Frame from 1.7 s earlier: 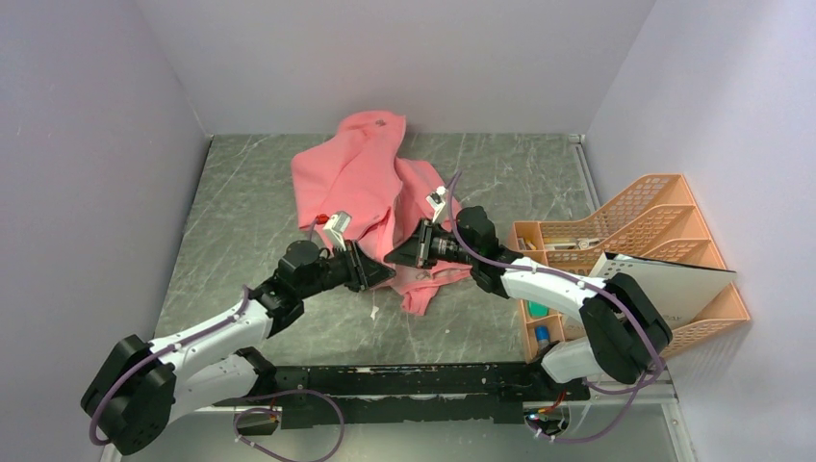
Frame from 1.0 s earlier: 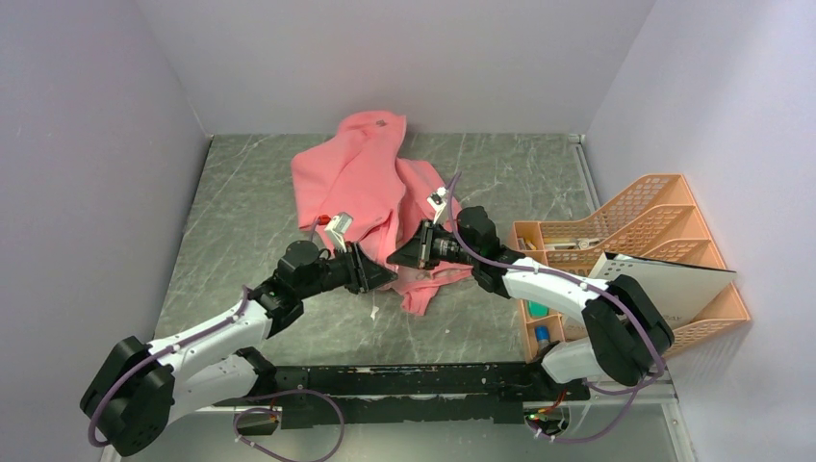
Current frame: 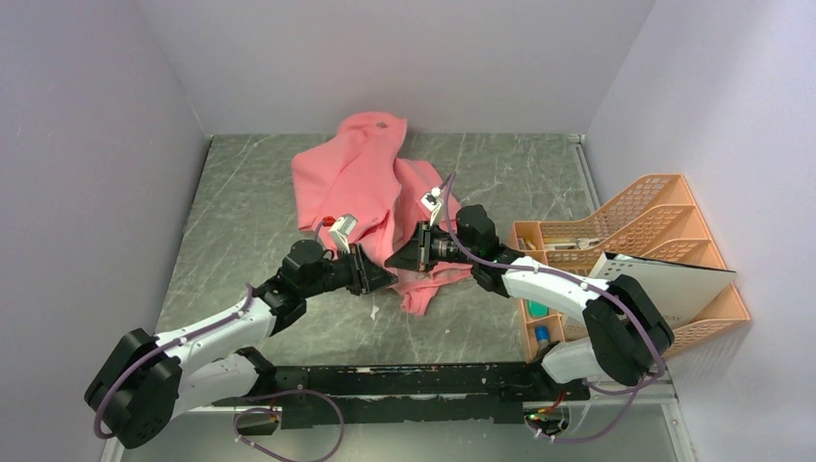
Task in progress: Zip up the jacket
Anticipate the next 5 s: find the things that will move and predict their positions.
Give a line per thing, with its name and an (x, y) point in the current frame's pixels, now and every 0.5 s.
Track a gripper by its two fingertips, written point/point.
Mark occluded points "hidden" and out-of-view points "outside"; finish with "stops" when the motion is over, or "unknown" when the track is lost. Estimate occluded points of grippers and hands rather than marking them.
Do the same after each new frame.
robot's left gripper: (395, 278)/(397, 278) (394, 276)/(399, 277) (393, 276)/(397, 277) (395, 276)/(395, 277) (380, 276)/(380, 276) (370, 275)/(371, 275) stops
robot's right gripper: (385, 263)/(386, 263) (385, 262)/(385, 262) (385, 262)/(385, 262) (385, 262)/(385, 262) (411, 253)/(424, 252) (432, 273)/(455, 274) (420, 273)/(441, 273) (417, 272)/(437, 273) (422, 270)/(429, 269) (415, 271)/(428, 269) (418, 270)/(419, 270)

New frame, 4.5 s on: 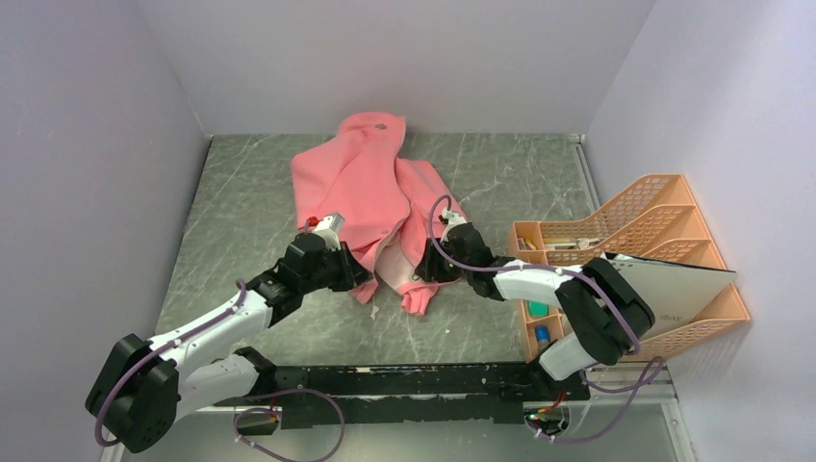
robot's left gripper: (369, 274)/(370, 274) (369, 274)/(370, 274) (374, 265)/(374, 265) (375, 240)/(376, 240) (387, 240)/(388, 240) (412, 248)/(412, 248) (415, 242)/(415, 243) (417, 246)/(417, 246) (417, 247)/(417, 248) (416, 251)/(416, 251) (388, 264)/(388, 264)
robot's right gripper: (415, 271)/(428, 269) (418, 270)/(419, 270) (411, 255)/(412, 255) (405, 244)/(406, 244) (397, 248)/(397, 248) (390, 259)/(390, 259) (394, 261)/(395, 259) (395, 259)/(396, 256) (396, 259)/(397, 257) (402, 262)/(403, 261) (425, 289)/(425, 289)

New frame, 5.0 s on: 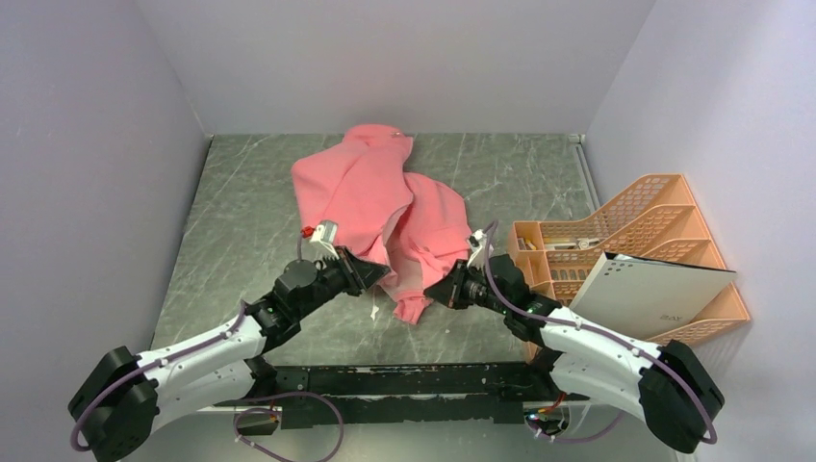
robot's left gripper: (387, 267)/(387, 267) (390, 282)/(391, 282) (392, 282)/(393, 282) (388, 270)/(395, 270) (372, 262)/(397, 267) (378, 241)/(397, 262) (406, 257)/(414, 280) (418, 267)/(424, 287) (410, 253)/(420, 273) (420, 270)/(420, 271) (412, 267)/(412, 267)
robot's right gripper: (426, 290)/(427, 290) (437, 302)/(444, 305) (443, 301)/(446, 302) (434, 286)/(435, 286) (431, 268)/(431, 268) (424, 256)/(424, 256) (419, 250)/(419, 250) (416, 250)/(417, 250) (415, 255)/(415, 255) stops

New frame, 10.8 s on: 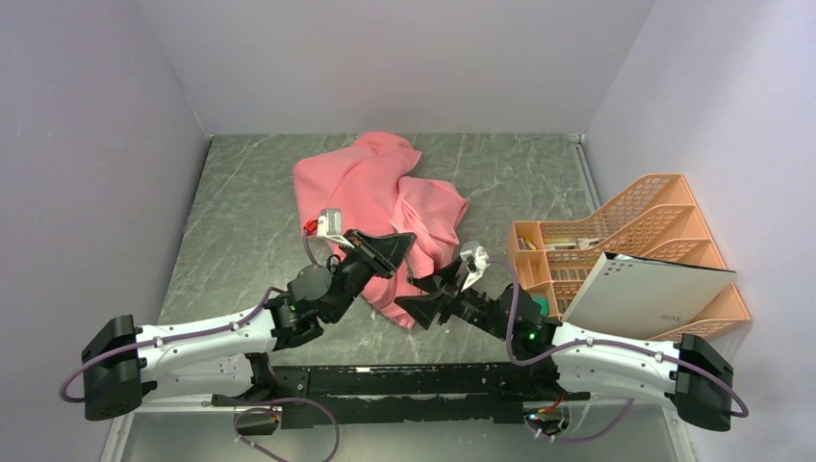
robot's right gripper: (395, 297)/(408, 278) (399, 285)/(406, 275) (401, 280)/(401, 280) (406, 283)/(406, 282) (402, 288)/(402, 288) (392, 287)/(392, 287) (398, 280)/(399, 280) (409, 282)/(409, 282) (403, 289)/(403, 288) (402, 296)/(412, 284) (405, 277)/(415, 271)

